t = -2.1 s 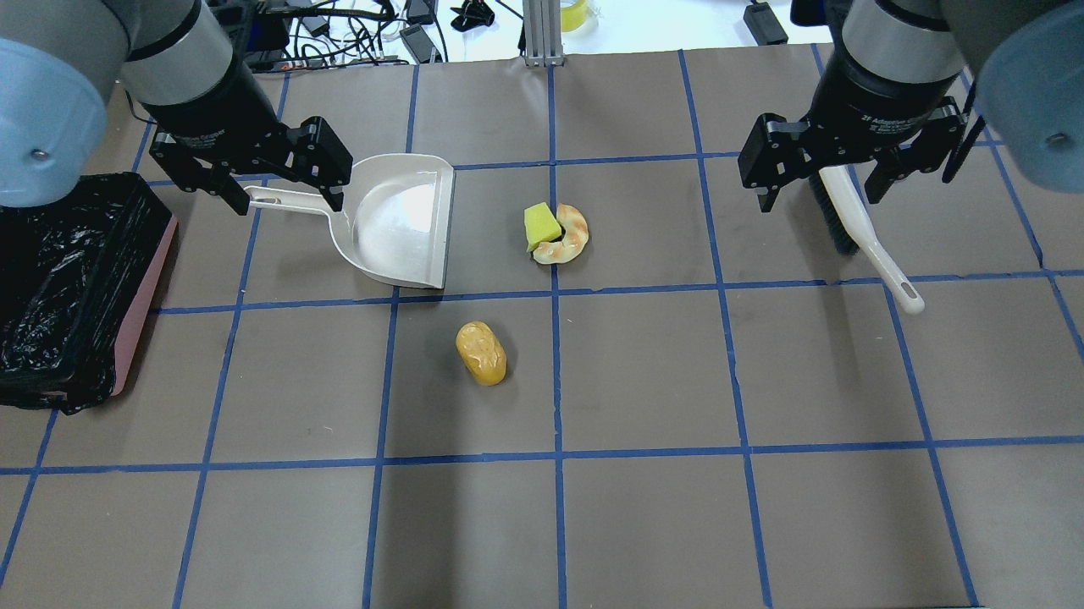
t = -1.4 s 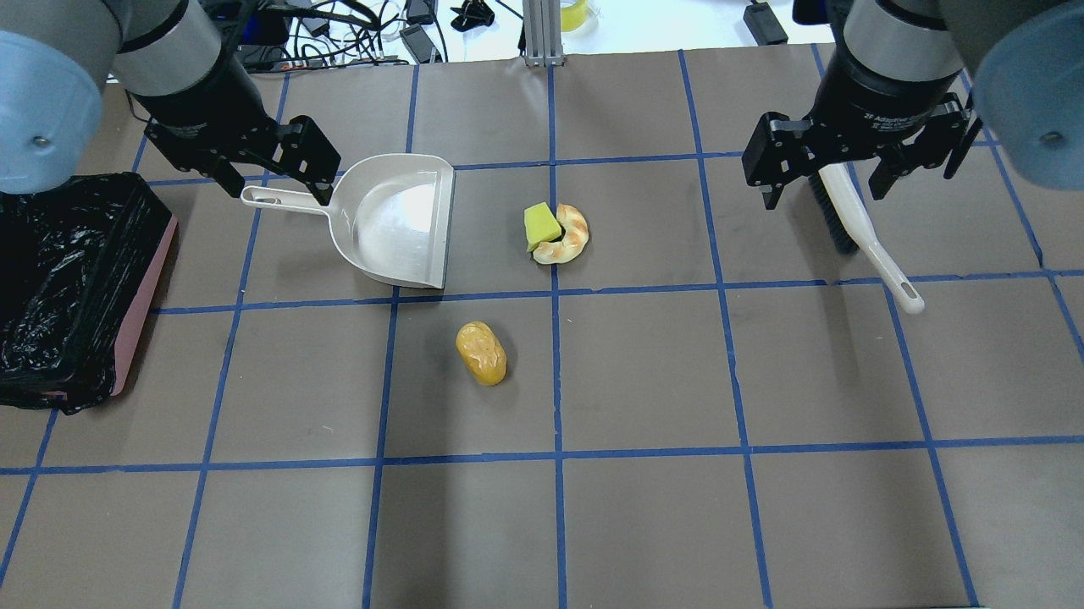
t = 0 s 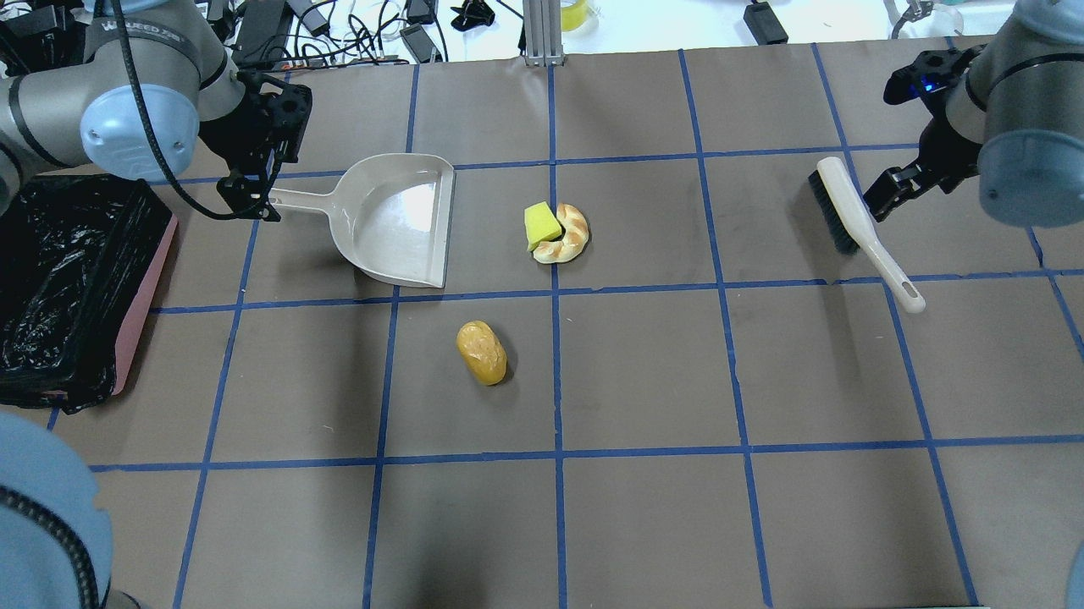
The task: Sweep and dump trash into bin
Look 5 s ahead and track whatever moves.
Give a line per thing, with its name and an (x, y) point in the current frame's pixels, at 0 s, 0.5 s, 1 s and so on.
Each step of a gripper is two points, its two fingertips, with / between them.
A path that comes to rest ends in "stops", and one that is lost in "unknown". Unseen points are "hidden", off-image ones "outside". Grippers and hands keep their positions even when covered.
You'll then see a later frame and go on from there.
white brush with black bristles: (860, 228) (860, 228) (860, 228) (860, 229) (856, 232) (837, 230) (803, 224) (721, 233) (661, 244) (605, 242) (551, 234)
yellow sponge: (542, 225) (542, 225) (542, 225) (542, 225) (542, 225) (542, 225) (542, 225) (542, 225) (542, 225) (525, 229) (497, 236)
croissant: (566, 237) (566, 237) (566, 237) (566, 237) (566, 237) (566, 237) (566, 237) (566, 237) (566, 237) (549, 237) (521, 238)
robot's left gripper: (285, 165)/(266, 217) (287, 162)/(272, 210) (302, 181)/(293, 227) (311, 199)/(305, 243) (320, 209)/(319, 253) (327, 211)/(325, 254) (331, 218)/(329, 252) (332, 230)/(332, 235) stops
robot's right gripper: (874, 226)/(934, 201) (865, 247)/(920, 225) (860, 263)/(914, 243) (858, 278)/(905, 262) (864, 282)/(892, 273) (871, 285)/(886, 280) (829, 275)/(846, 272) (727, 283)/(746, 281) (661, 298)/(678, 297) (598, 293)/(616, 293) (543, 285)/(560, 286)

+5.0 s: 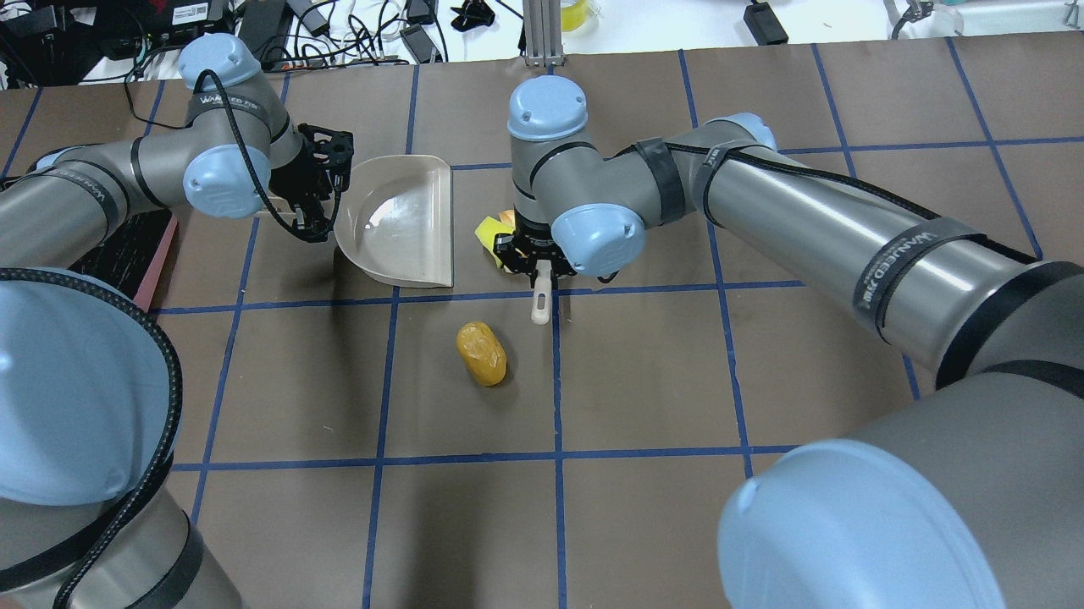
white dustpan: (376, 220) (376, 220) (376, 220) (375, 221) (373, 239) (368, 287) (371, 324) (373, 330) (373, 332) (373, 332) (366, 325)
white brush with black bristles: (545, 233) (503, 238) (440, 237) (436, 229) (473, 225) (560, 231) (583, 323) (550, 366) (509, 355) (459, 345) (452, 339)
yellow sponge: (495, 237) (451, 237) (371, 246) (370, 246) (368, 264) (358, 311) (364, 349) (366, 356) (365, 356) (362, 354) (355, 342)
croissant: (518, 239) (473, 237) (402, 235) (400, 237) (401, 256) (397, 304) (401, 343) (401, 349) (400, 350) (391, 352) (380, 345)
orange-yellow potato: (481, 354) (481, 354) (481, 354) (481, 354) (481, 354) (481, 354) (481, 354) (481, 354) hidden hidden (408, 364)
robot's left gripper: (334, 228)/(333, 233) (334, 229)/(334, 234) (334, 229)/(334, 233) (332, 228)/(332, 233) (324, 259)/(323, 264) (320, 304)/(319, 310) (324, 332)/(323, 338) stops
robot's right gripper: (537, 285)/(553, 286) (466, 288)/(483, 291) (409, 283)/(426, 288) (429, 274)/(446, 277) (499, 257)/(517, 259) (564, 315)/(583, 315) (562, 397)/(581, 397) (536, 411)/(555, 412) (499, 407)/(517, 408) (443, 395)/(461, 398) (409, 383)/(427, 387)

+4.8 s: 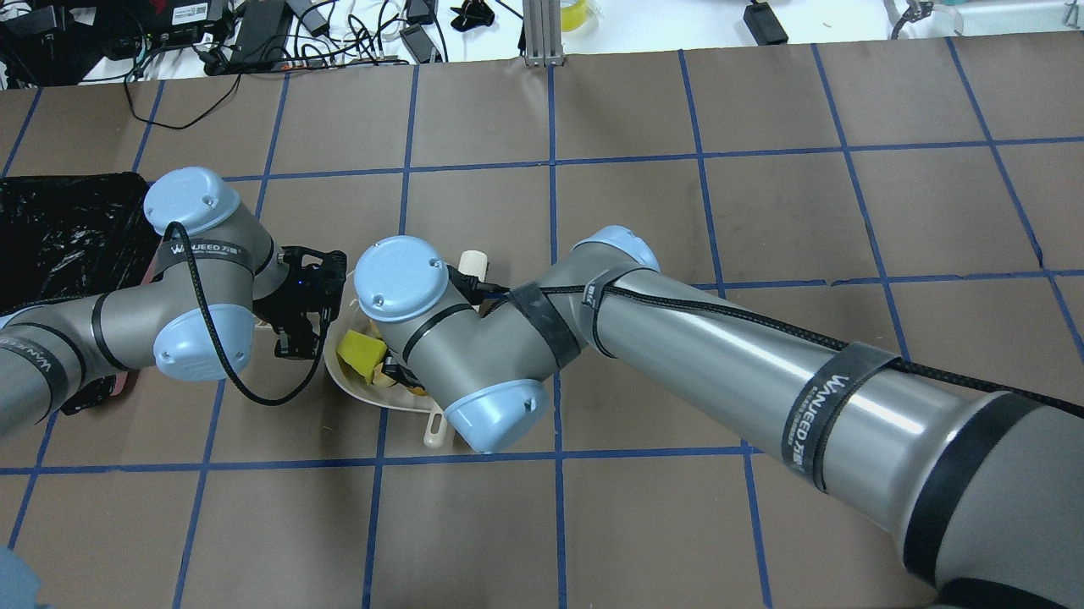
white dustpan: (373, 332) (359, 318) (343, 298) (323, 261) (304, 224) (201, 192) (118, 173) (5, 233) hidden hidden hidden
white brush with black bristles: (456, 343) (449, 334) (480, 308) (596, 245) (711, 182) (797, 165) (848, 164) (862, 179) (859, 194) (861, 200) (868, 204)
yellow sponge: (361, 354) (348, 328) (332, 301) (310, 269) (287, 237) (187, 211) (106, 197) hidden hidden hidden (7, 342)
croissant: (388, 352) (372, 337) (354, 314) (334, 274) (314, 235) (214, 202) (133, 183) hidden hidden (25, 294) (51, 302)
orange-yellow potato: (417, 369) (399, 358) (379, 337) (357, 294) (335, 251) (234, 209) (153, 186) (2, 253) hidden (56, 335) (65, 332)
robot's left gripper: (326, 335)/(325, 341) (320, 327)/(319, 333) (310, 316)/(309, 322) (305, 299)/(305, 305) (272, 261)/(272, 266) (201, 229)/(201, 233) (48, 240)/(49, 245) outside outside outside outside
robot's right gripper: (419, 387)/(436, 390) (411, 382)/(429, 386) (439, 373)/(457, 375) (545, 309)/(565, 310) (706, 235)/(728, 235) (806, 211)/(826, 210) (848, 220)/(867, 220) (861, 229)/(879, 229) (858, 246)/(876, 245) (863, 252)/(880, 251) (870, 254)/(888, 253)

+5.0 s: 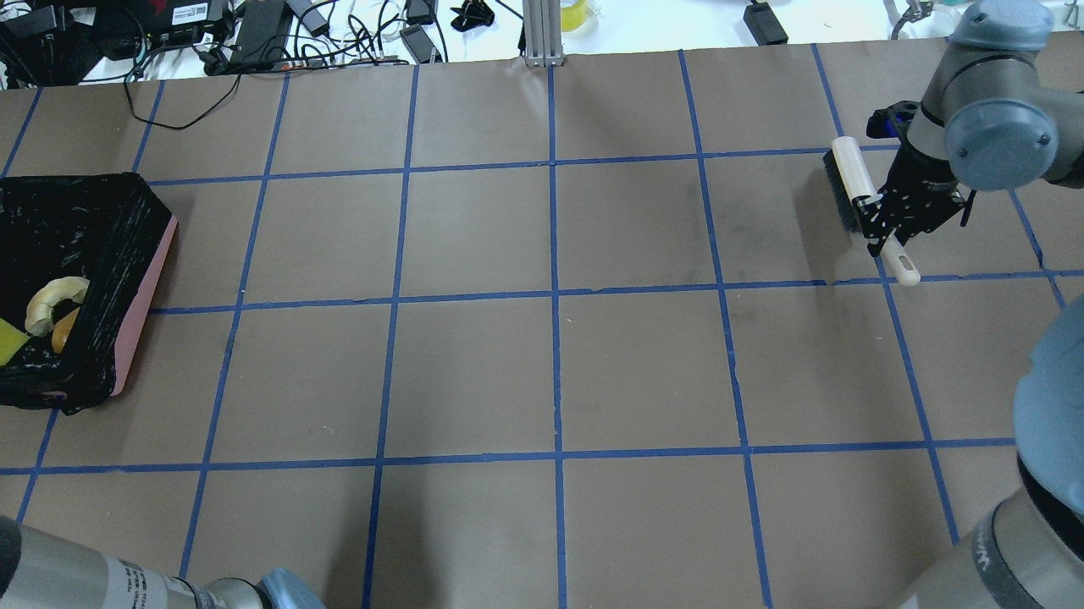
white dustpan: hidden hidden (91, 181) (155, 185) (291, 197) (358, 209) (366, 213) (379, 211) stops
white brush with black bristles: (869, 205) (870, 206) (868, 209) (868, 211) (872, 215) (871, 226) stops
robot's left gripper: outside outside outside (188, 191)/(186, 197) (279, 198)/(278, 203) (317, 209)/(316, 213) (324, 206)/(320, 223) (339, 167)/(335, 214) (353, 138)/(373, 187) (275, 134)/(322, 179) (213, 150)/(291, 179)
robot's right gripper: (871, 255)/(889, 253) (873, 255)/(891, 254) (871, 259)/(889, 258) (866, 260)/(892, 259) (860, 259)/(898, 256) (861, 257)/(900, 255) (879, 219)/(938, 215) (895, 155)/(981, 143) (807, 148)/(893, 137) (756, 155)/(840, 143) (757, 159)/(841, 147)

